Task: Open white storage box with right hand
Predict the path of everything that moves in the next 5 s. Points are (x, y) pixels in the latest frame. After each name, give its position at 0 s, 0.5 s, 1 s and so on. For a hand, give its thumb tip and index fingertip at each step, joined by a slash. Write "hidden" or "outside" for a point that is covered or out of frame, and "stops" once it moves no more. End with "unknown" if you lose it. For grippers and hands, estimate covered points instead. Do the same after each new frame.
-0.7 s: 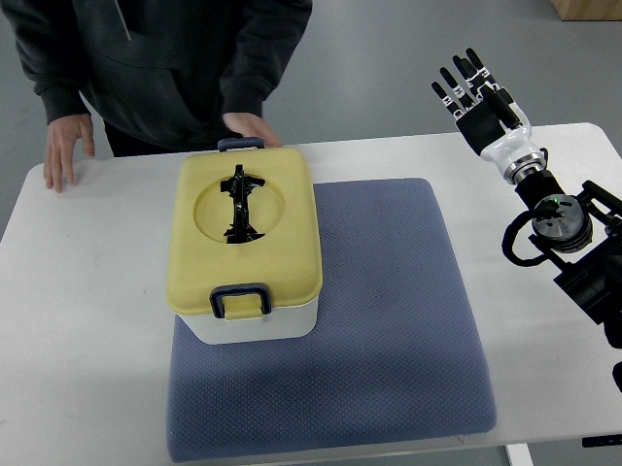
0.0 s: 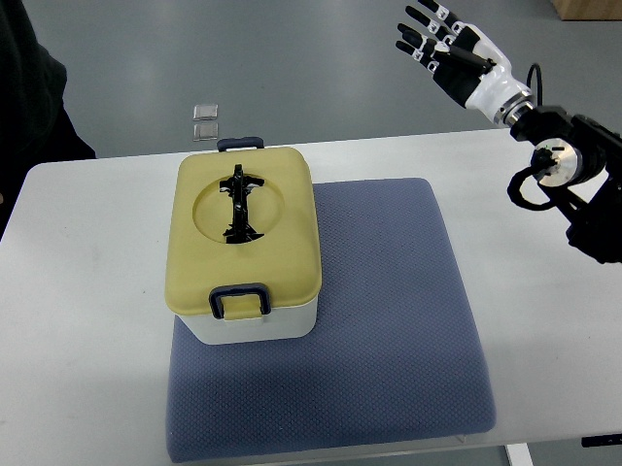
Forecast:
yellow box lid: (244, 229) (244, 229) (244, 229) (244, 229) (244, 229) (231, 160) (372, 110) (432, 173) (429, 221) (418, 252) (418, 260)
white and black robot hand: (437, 54)/(421, 2) (373, 111)/(327, 67) (309, 167)/(233, 132) (272, 195)/(202, 176) (252, 206)/(214, 207) (262, 118)/(226, 114) (390, 60)/(356, 54) (464, 136)/(432, 133) (461, 191)/(433, 192) (445, 226)/(410, 219) (439, 217)/(387, 179)

